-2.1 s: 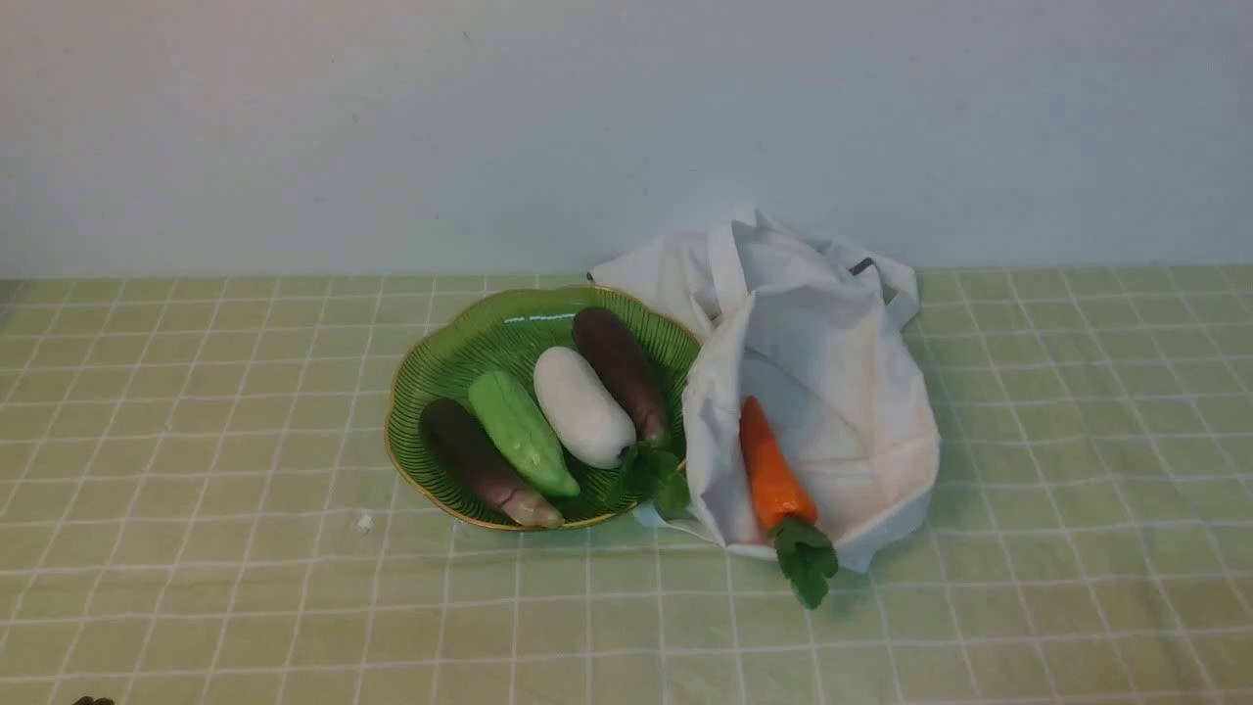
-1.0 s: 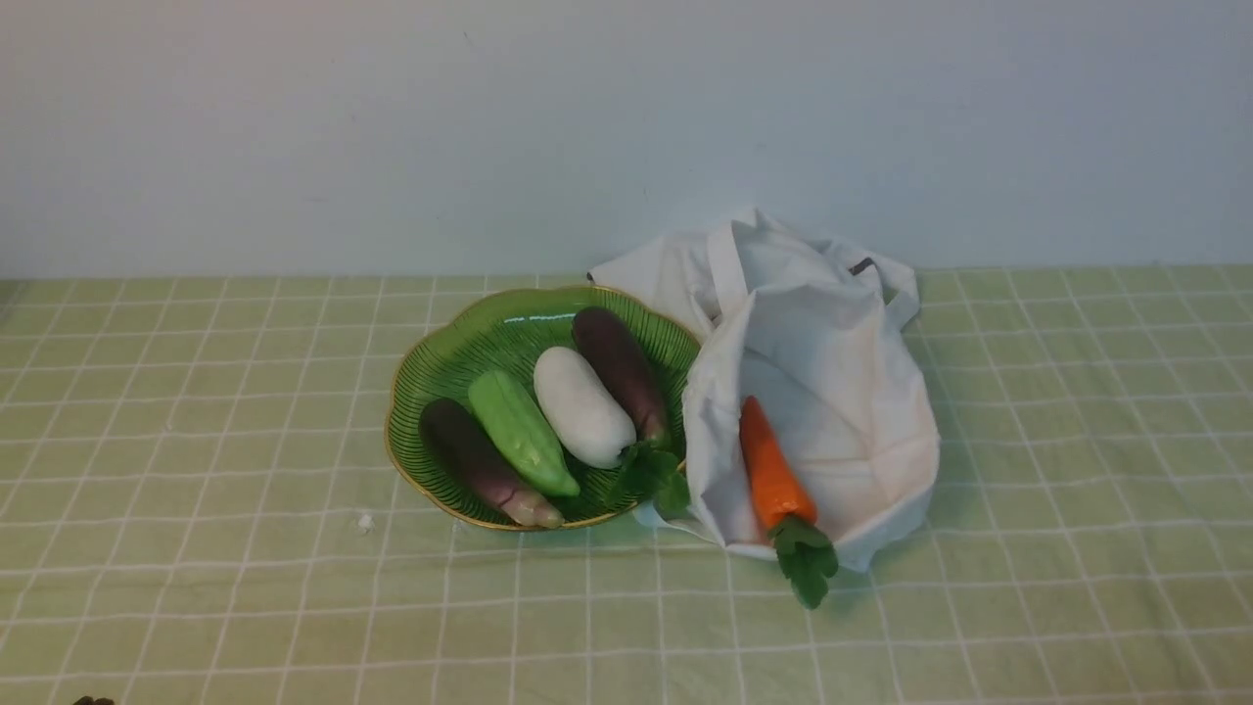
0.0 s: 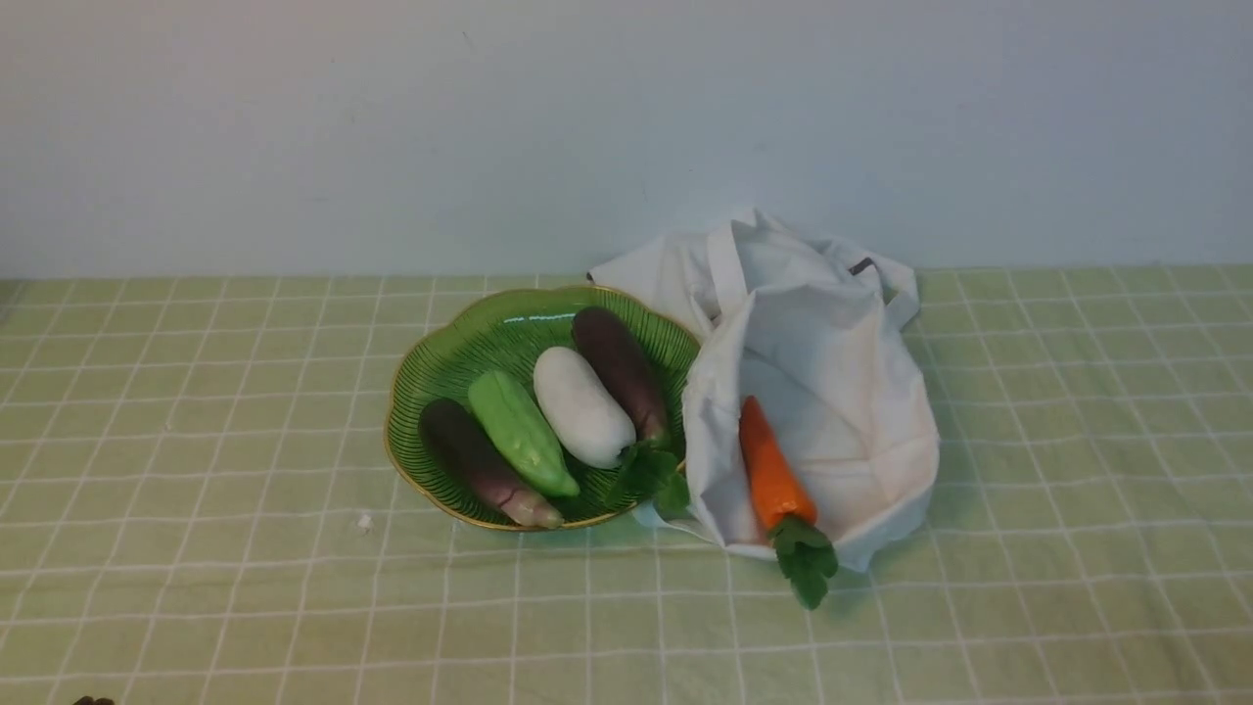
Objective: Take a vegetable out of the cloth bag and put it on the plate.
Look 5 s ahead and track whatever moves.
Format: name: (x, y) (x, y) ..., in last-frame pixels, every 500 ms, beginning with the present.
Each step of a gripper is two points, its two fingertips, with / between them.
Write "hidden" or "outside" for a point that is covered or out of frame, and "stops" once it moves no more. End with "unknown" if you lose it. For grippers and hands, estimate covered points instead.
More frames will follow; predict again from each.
orange carrot with green leaves: (783, 499) (783, 499) (783, 499) (783, 499) (783, 499) (800, 493) (833, 432) (772, 370) (594, 409) (560, 414) (562, 411)
robot's right gripper: outside outside (1075, 592)/(1076, 592) (863, 498)/(863, 498) (815, 463)/(830, 460) (767, 521)/(819, 514) (878, 498)/(924, 485) (638, 387)/(686, 377) (543, 425)/(600, 407) (545, 242)/(597, 217) (813, 9)/(813, 8)

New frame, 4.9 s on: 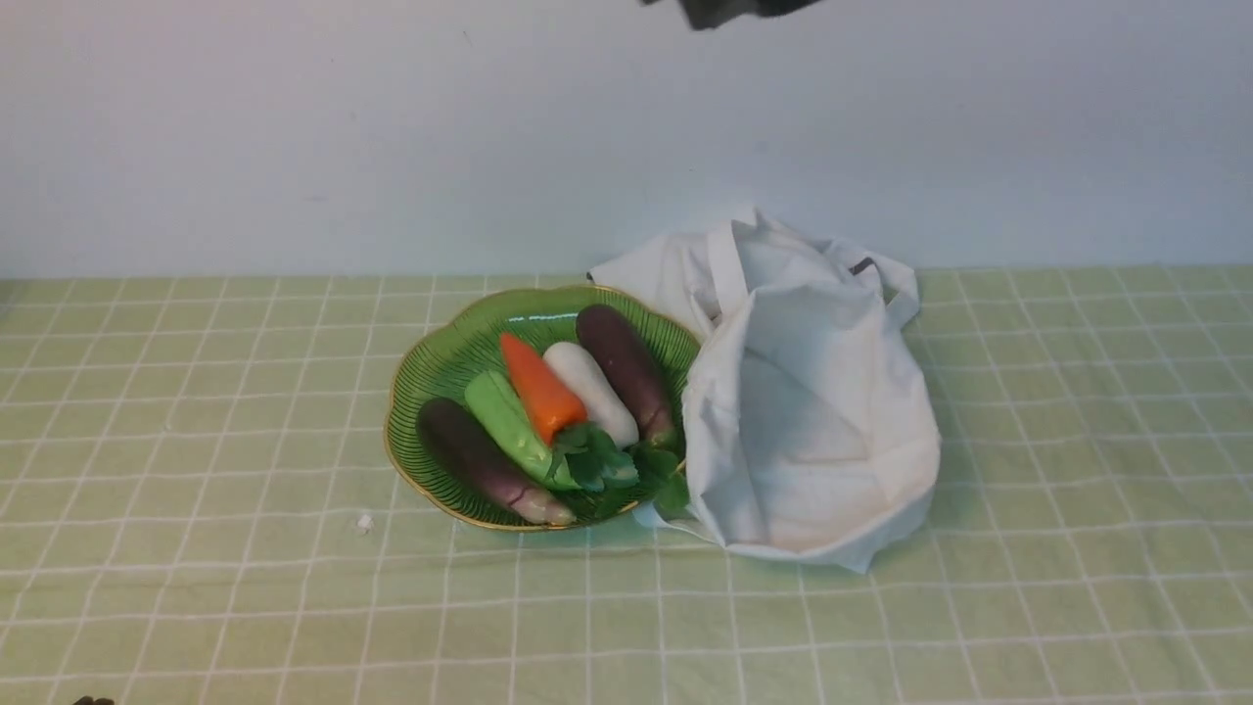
robot's right gripper: outside (1172, 316)/(1172, 316) (1129, 434)/(1129, 434) (1130, 434)/(1130, 434) (1238, 465)/(1238, 465) outside outside outside outside stops

